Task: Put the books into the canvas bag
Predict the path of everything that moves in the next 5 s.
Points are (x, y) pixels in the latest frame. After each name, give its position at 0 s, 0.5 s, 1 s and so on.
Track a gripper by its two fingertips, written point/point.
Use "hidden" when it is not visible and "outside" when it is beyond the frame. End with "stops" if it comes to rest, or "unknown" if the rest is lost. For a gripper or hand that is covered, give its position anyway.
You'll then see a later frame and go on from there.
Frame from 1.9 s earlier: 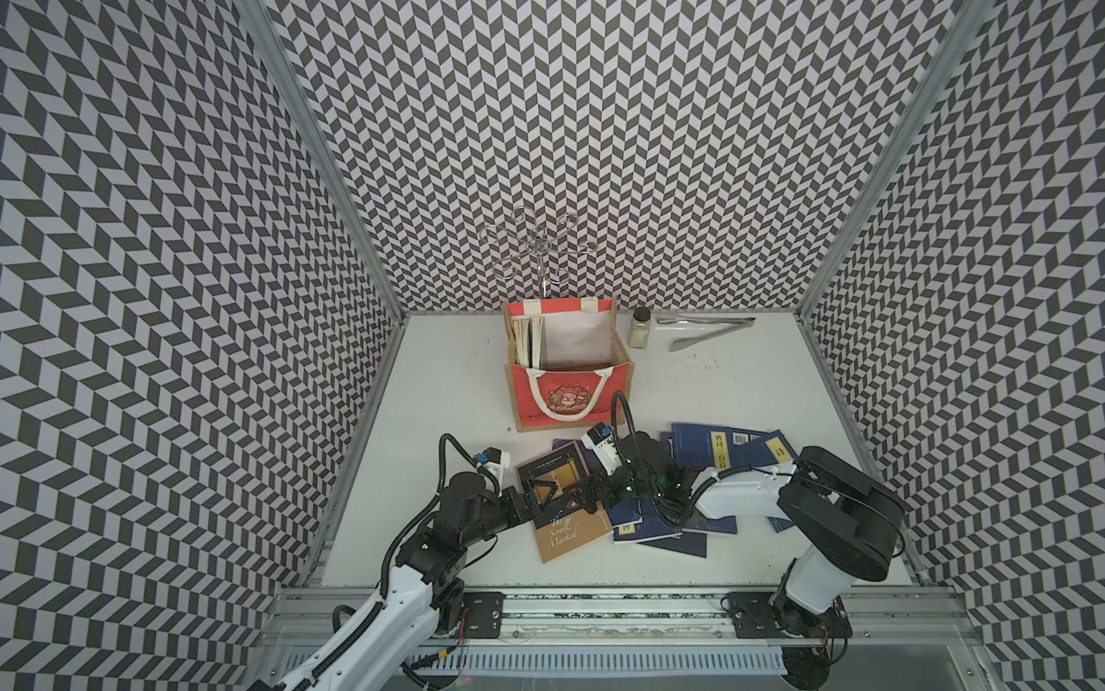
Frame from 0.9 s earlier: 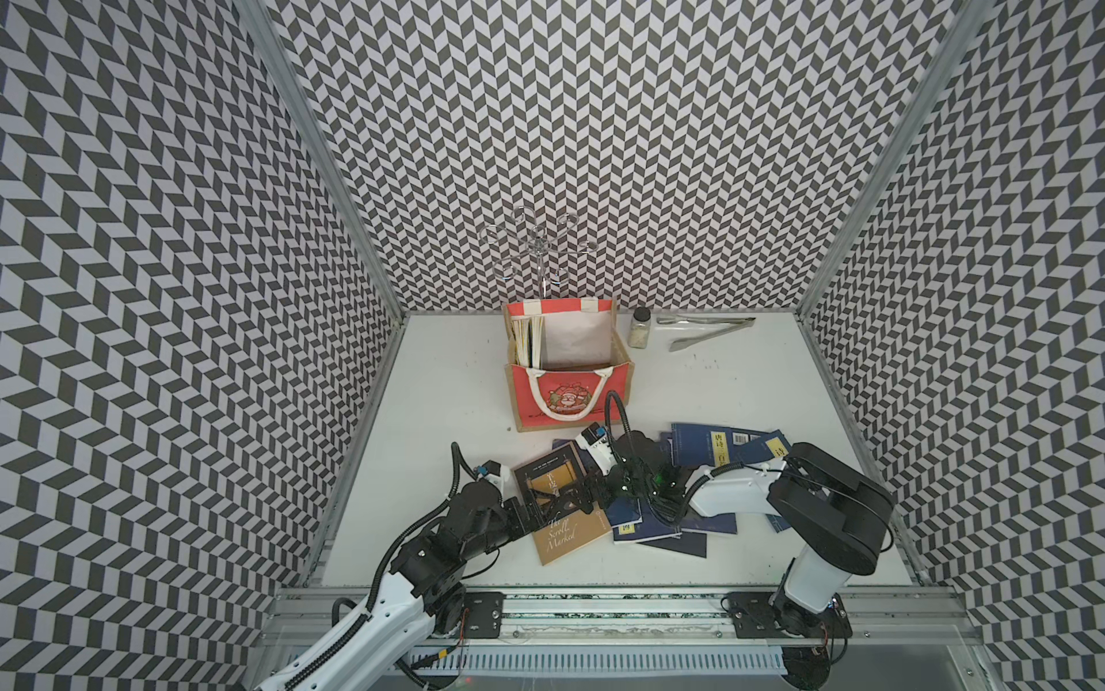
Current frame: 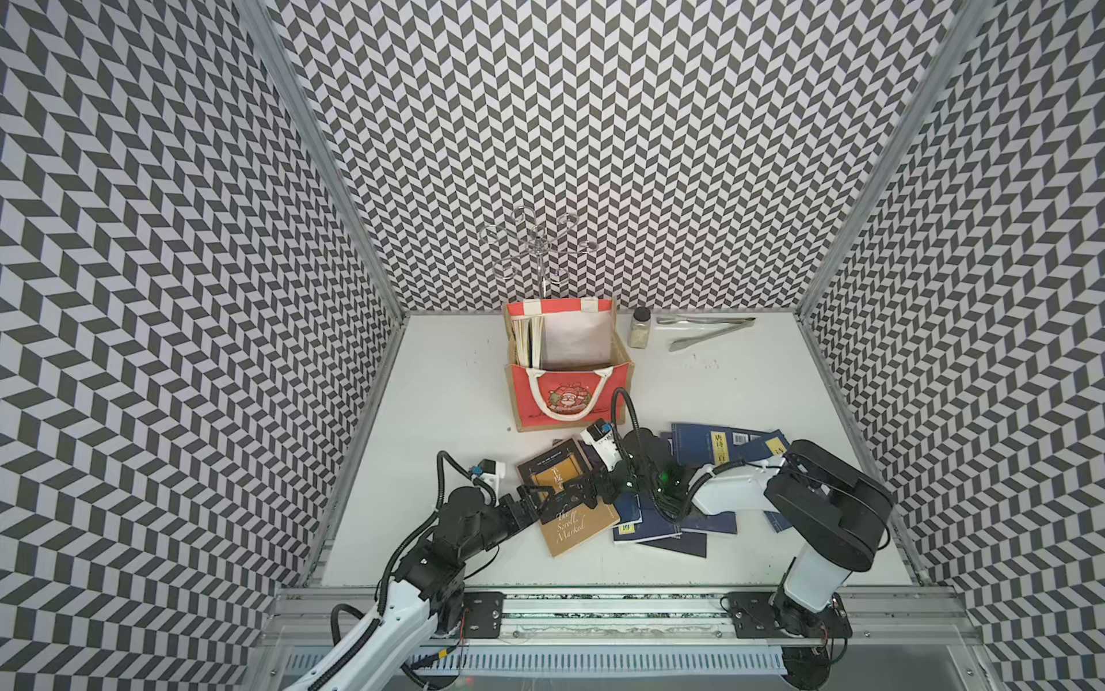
black and tan book: (568, 498) (568, 501) (570, 501) (583, 484) (583, 457) (584, 452) (586, 453) (586, 458) (584, 468) (573, 442) (572, 409)
robot's left gripper: (532, 507)/(553, 492) (536, 509)/(550, 500) (543, 496)/(544, 495) (557, 472)/(559, 472) (553, 449)/(555, 450) (559, 453)/(560, 455) (559, 452)/(560, 455) (564, 419)/(576, 444) (572, 428)/(575, 432) (552, 408)/(555, 410) (528, 387)/(530, 390)
robot's right gripper: (564, 488)/(588, 465) (569, 493)/(589, 470) (571, 498)/(591, 474) (619, 476)/(641, 454) (631, 484)/(641, 455) (617, 494)/(621, 461) (619, 494)/(615, 482) (621, 505)/(618, 498) (615, 502)/(613, 495) (627, 484)/(624, 442) (626, 441)/(617, 426)

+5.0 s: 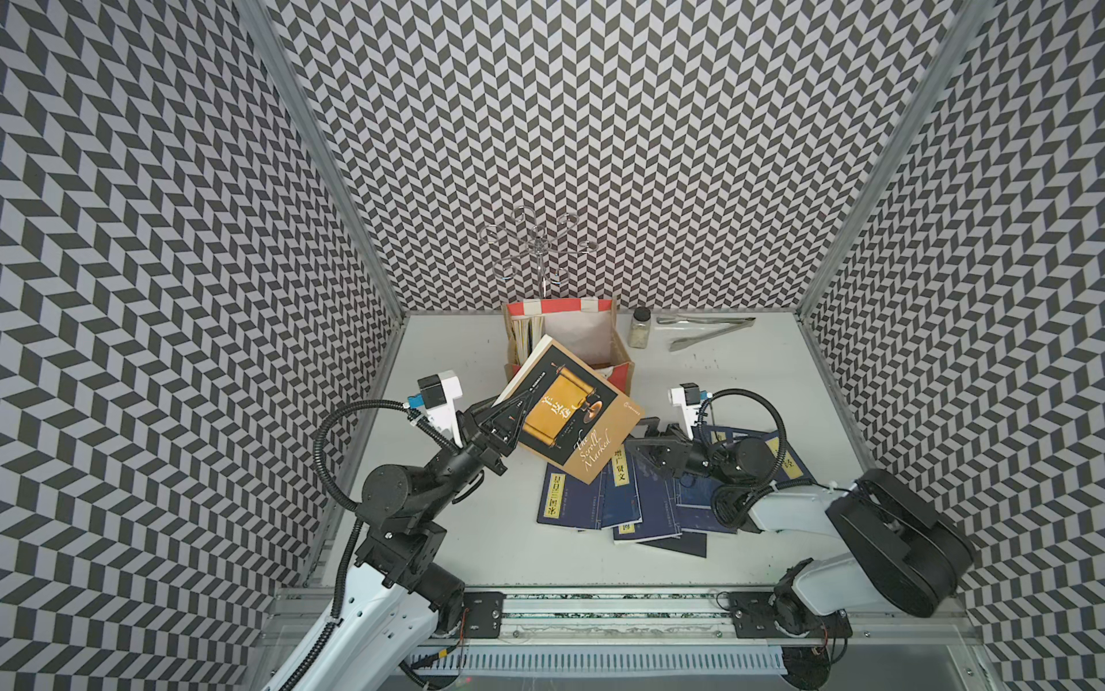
black and tan book: (572, 409) (574, 405) (588, 400) (605, 402) (602, 379) (584, 311) (558, 288) (554, 313) (551, 330) (546, 345) hidden
robot's left gripper: (528, 387)/(530, 390) (531, 389)/(533, 391) (549, 369)/(564, 384) (566, 385)/(578, 398) (570, 399)/(573, 401) (558, 311)/(562, 312) (538, 286)/(543, 287) (541, 304)/(546, 304) (544, 318)/(549, 319) (551, 334)/(555, 335) (543, 345)/(547, 346)
robot's right gripper: (626, 441)/(617, 426) (602, 433)/(596, 429) (623, 423)/(621, 421) (639, 429)/(636, 427) (647, 431)/(643, 427) (662, 447)/(645, 419) (650, 405)/(666, 377) stops

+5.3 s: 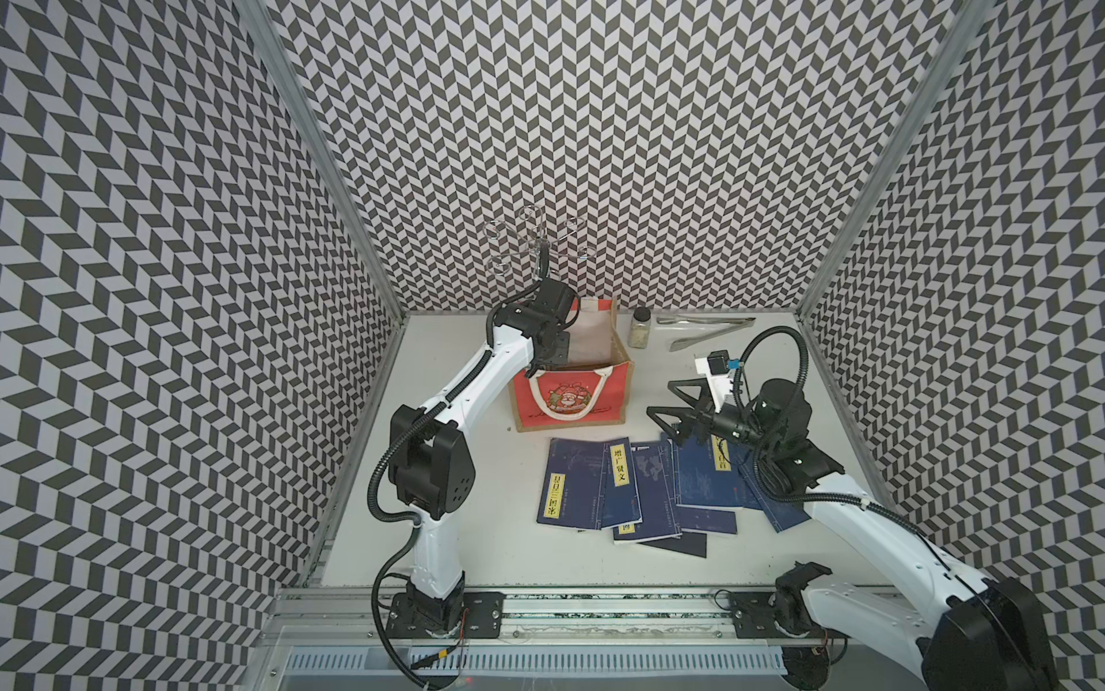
blue book with yellow label: (573, 484) (573, 484) (573, 484) (573, 484) (573, 484) (573, 484) (577, 485) (596, 491) (604, 494) (606, 499) (620, 480)
robot's left gripper: (542, 351)/(546, 351) (539, 343)/(551, 344) (529, 333)/(552, 335) (504, 333)/(549, 336) (529, 449)/(567, 450) (527, 478)/(561, 470) (544, 477)/(576, 471) (575, 481)/(607, 481) (585, 479)/(617, 480) (587, 476)/(619, 478) (587, 465)/(620, 468)
robot's right gripper: (647, 410)/(667, 386) (647, 410)/(667, 386) (647, 411)/(666, 387) (634, 432)/(652, 406) (612, 493)/(631, 468) (594, 493)/(622, 476) (604, 477)/(635, 465) (619, 470)/(651, 460) (628, 464)/(654, 458) (633, 472)/(641, 470) (645, 466)/(648, 465)

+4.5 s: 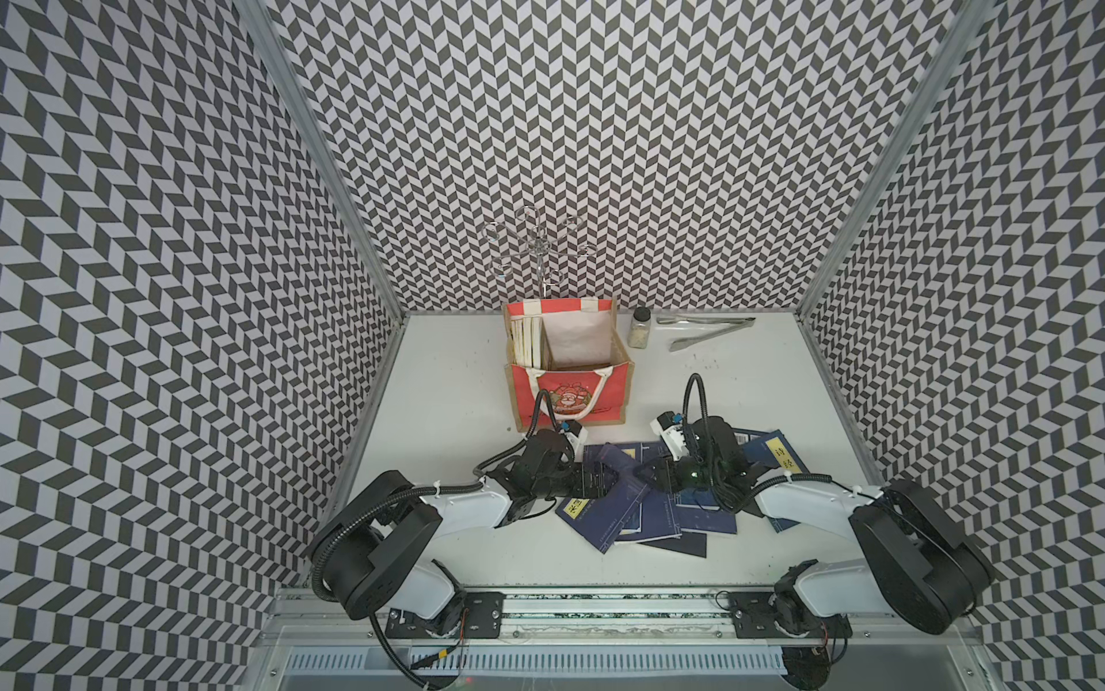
blue book with yellow label: (606, 499) (620, 480) (634, 461) (647, 442) (661, 423) (672, 412) (685, 399) (672, 375) (610, 317) (570, 304) (556, 335)
robot's left gripper: (587, 476)/(619, 478) (587, 465)/(620, 468) (582, 473)/(612, 480) (586, 472)/(609, 478) (606, 444)/(620, 448) (624, 429)/(633, 432) (642, 426)/(649, 429) (650, 415)/(651, 415) (573, 316)/(574, 316) (543, 326)/(544, 326) (541, 347)/(542, 347)
robot's right gripper: (633, 472)/(641, 470) (645, 466)/(648, 465) (671, 442)/(674, 441) (688, 425)/(690, 425) (709, 417)/(710, 416) (723, 418)/(724, 417) (738, 409)/(739, 409) (743, 406)/(744, 406) (707, 392)/(723, 384) (693, 389)/(715, 376) (691, 391)/(714, 377)

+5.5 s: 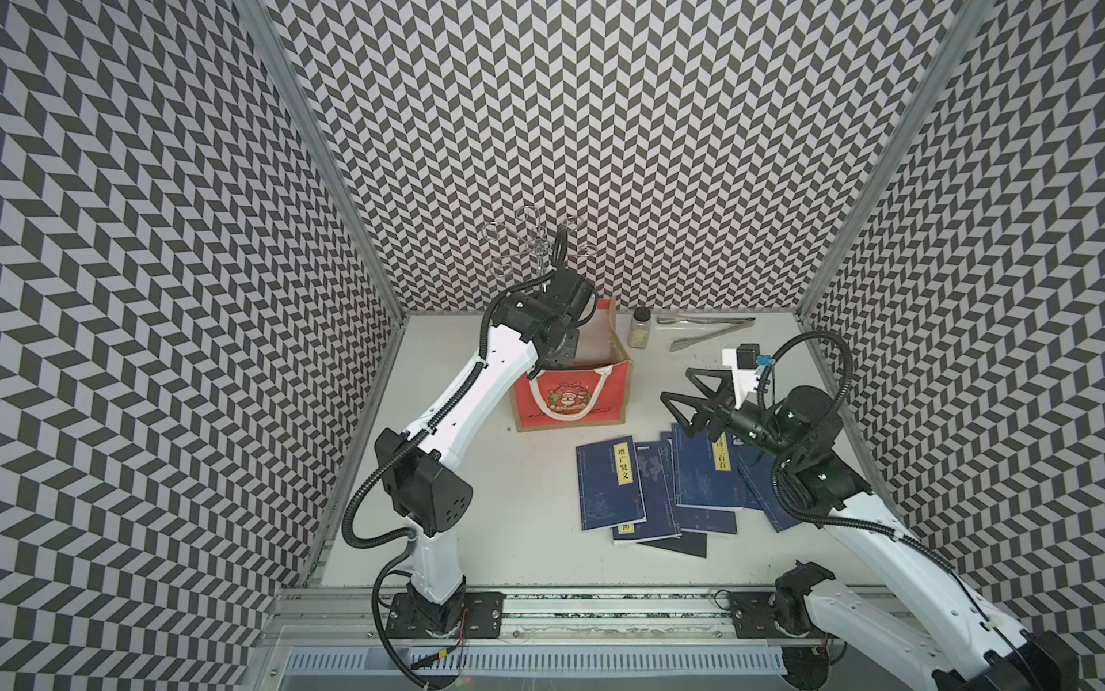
robot's left gripper: (546, 347)/(547, 347) (549, 359)/(550, 359) (542, 356)/(550, 358) (542, 331)/(559, 333) (547, 374)/(587, 386) (563, 468)/(595, 476) (564, 492)/(595, 492) (581, 490)/(607, 489) stops
robot's right gripper: (664, 392)/(688, 371) (659, 395)/(684, 373) (658, 395)/(683, 374) (657, 398)/(683, 377) (643, 431)/(668, 411) (627, 487)/(655, 470) (620, 494)/(650, 477) (612, 496)/(640, 478) (619, 490)/(639, 478) (629, 484)/(637, 481) (633, 483)/(636, 482)

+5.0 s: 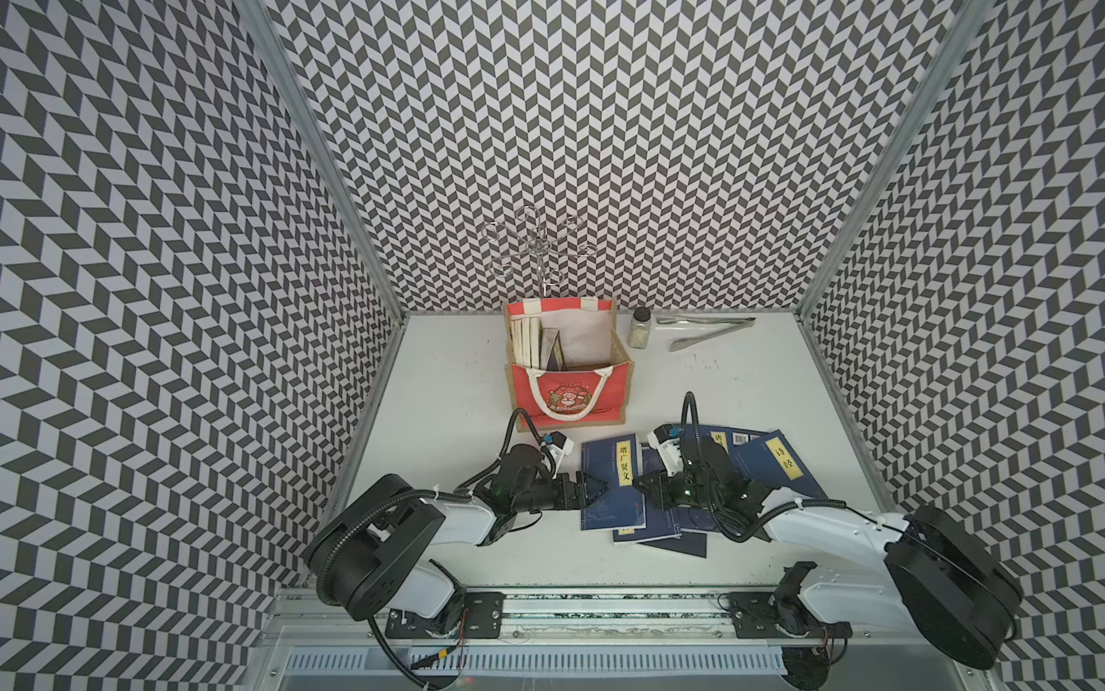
blue book with yellow label: (613, 482) (622, 482) (612, 474) (602, 466) (586, 447) (572, 425) (579, 424) (593, 425) (605, 427) stops
robot's left gripper: (584, 489)/(608, 488) (582, 492)/(605, 495) (579, 476)/(595, 481) (583, 465)/(584, 465) (550, 428)/(551, 429) (537, 419)/(538, 420) (540, 420)/(541, 420) (547, 418)/(558, 427) (548, 399)/(575, 418) (563, 420)/(583, 441) (573, 428)/(574, 429)
robot's right gripper: (633, 483)/(636, 482) (644, 484)/(645, 483) (637, 499)/(638, 498) (633, 499)/(638, 481) (641, 470)/(649, 442) (618, 463)/(623, 443) (609, 450)/(610, 436) (613, 438)/(613, 435) (627, 451)/(626, 447) (634, 448)/(633, 444) (638, 445)/(635, 431)

